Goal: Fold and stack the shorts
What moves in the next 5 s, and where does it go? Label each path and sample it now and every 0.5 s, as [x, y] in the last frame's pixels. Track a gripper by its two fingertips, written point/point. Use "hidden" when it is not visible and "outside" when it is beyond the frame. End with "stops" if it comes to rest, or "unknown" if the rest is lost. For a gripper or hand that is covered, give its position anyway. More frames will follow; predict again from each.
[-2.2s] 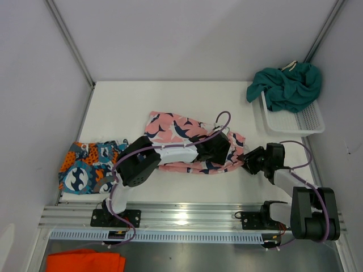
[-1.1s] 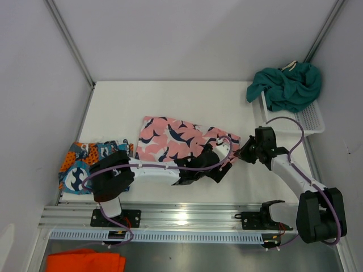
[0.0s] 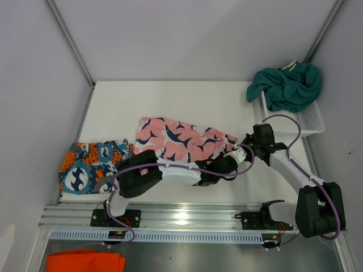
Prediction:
pink shark-print shorts: [180, 147] [180, 147] [179, 147] [179, 147] [179, 147] [183, 151] [187, 153] [189, 152] [187, 151] [185, 150] [191, 147]
robot's left gripper: [221, 161]/[223, 163] [220, 161]/[220, 161] [219, 161]/[219, 161] [217, 161]/[217, 161] [218, 163]/[219, 164] [193, 138]/[206, 144] [196, 141]/[196, 141] [202, 138]/[202, 138] [203, 138]/[203, 138] [176, 128]/[177, 128] [153, 145]/[154, 144]
robot's right gripper: [232, 154]/[232, 154] [228, 149]/[235, 157] [225, 149]/[233, 161] [224, 148]/[229, 158] [225, 150]/[225, 150] [232, 157]/[232, 157] [237, 153]/[237, 153] [235, 144]/[235, 144] [216, 135]/[216, 135] [218, 134]/[218, 134] [228, 131]/[228, 131]

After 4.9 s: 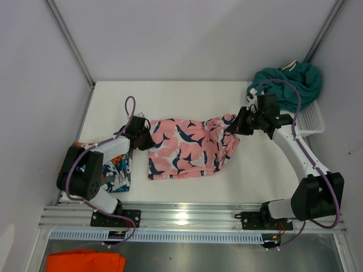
pink shark-print shorts: [191, 147] [193, 147] [190, 146] [187, 147] [184, 148] [181, 149] [181, 150] [179, 149] stops
robot's right gripper: [227, 131]/[227, 131] [228, 132]/[228, 132] [219, 126]/[219, 126] [208, 128]/[208, 128] [194, 131]/[194, 131] [178, 134]/[178, 134] [172, 142]/[172, 142] [166, 146]/[166, 146] [162, 147]/[168, 145] [162, 141]/[173, 140] [174, 152]/[174, 152]

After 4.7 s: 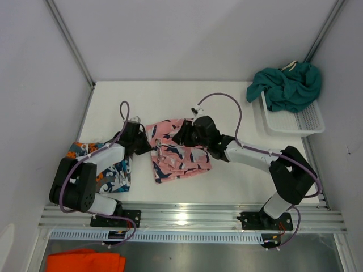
pink shark-print shorts: [178, 150] [178, 150] [176, 152] [174, 153] [174, 152] [174, 152] [174, 152] [174, 152] [174, 153] [173, 155] [173, 157]
robot's left gripper: [152, 148]/[152, 148] [149, 144]/[149, 143] [152, 142]/[153, 142] [161, 141]/[161, 140] [159, 144]/[159, 144] [162, 158]/[162, 158] [162, 161]/[162, 161] [158, 159]/[158, 159] [156, 160]/[156, 160] [154, 156]/[154, 156] [154, 155]/[154, 155]
robot's right gripper: [173, 139]/[179, 139] [169, 155]/[169, 155] [162, 165]/[162, 165] [162, 165]/[162, 165] [167, 146]/[167, 146] [160, 147]/[160, 147] [164, 133]/[170, 135] [192, 124]/[201, 126] [189, 126]/[196, 128] [187, 127]/[187, 127] [212, 139]/[212, 139]

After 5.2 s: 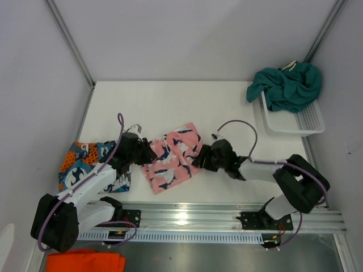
pink shark-print shorts: [172, 158] [166, 164] [164, 165] [163, 166] [180, 162] [186, 161] [186, 162] [185, 162] [168, 153] [141, 149] [115, 158]
robot's left gripper: [151, 157]/[156, 156] [140, 159]/[155, 155] [137, 157]/[153, 152] [137, 158]/[153, 153] [139, 158]/[155, 153] [147, 160]/[163, 155] [156, 158]/[168, 155] [166, 157]/[166, 157] [156, 143]/[156, 143] [115, 138]/[115, 138] [76, 148]/[76, 148]
robot's right gripper: [193, 163]/[202, 165] [199, 168]/[214, 168] [182, 160]/[193, 159] [179, 162]/[183, 161] [204, 159]/[204, 159] [208, 161]/[208, 161] [207, 162]/[207, 162] [205, 163]/[205, 163] [188, 156]/[188, 156] [150, 152]/[150, 152] [114, 160]/[114, 160]

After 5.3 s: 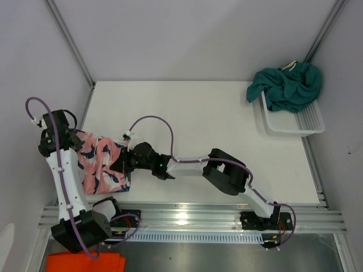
robot's left gripper: [74, 150]/[74, 150] [75, 156]/[75, 156] [75, 156]/[75, 156] [69, 161]/[80, 152] [63, 159]/[80, 144] [76, 150]/[92, 135] [84, 141]/[99, 128] [87, 139]/[102, 127] [97, 136]/[112, 125] [121, 130]/[137, 124] [126, 137]/[144, 136]
robot's right gripper: [111, 167]/[111, 167] [112, 165]/[112, 165] [113, 166]/[113, 166] [116, 169]/[116, 169] [115, 169]/[121, 167] [134, 148]/[143, 147] [104, 153]/[106, 152] [113, 167]/[116, 167] [129, 116]/[139, 114] [240, 83]/[255, 94] [279, 90]/[287, 105]

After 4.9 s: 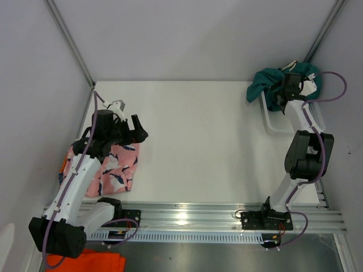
teal shorts: [287, 87] [287, 87] [288, 70] [288, 53] [231, 85] [193, 146] [186, 146] stops
white plastic basket: [290, 107] [290, 107] [289, 111] [288, 115] [285, 129] [289, 130] [289, 130] [289, 125] [288, 111] [288, 97] [288, 97]
robot's left gripper: [129, 137]/[147, 134] [124, 139]/[143, 139] [122, 140]/[141, 138] [122, 139]/[141, 138] [121, 139]/[141, 138] [112, 138]/[132, 135] [114, 138]/[134, 136] [117, 140]/[137, 138] [121, 140]/[140, 139] stops
robot's right gripper: [275, 90]/[284, 106] [284, 81]/[291, 95] [288, 86]/[288, 86] [302, 24]/[302, 24] [257, 36]/[257, 36] [187, 119]/[200, 116] [243, 118]/[263, 120] [259, 119]/[260, 119] [260, 99]/[261, 99] [249, 85]/[265, 81] [214, 64]/[233, 58]

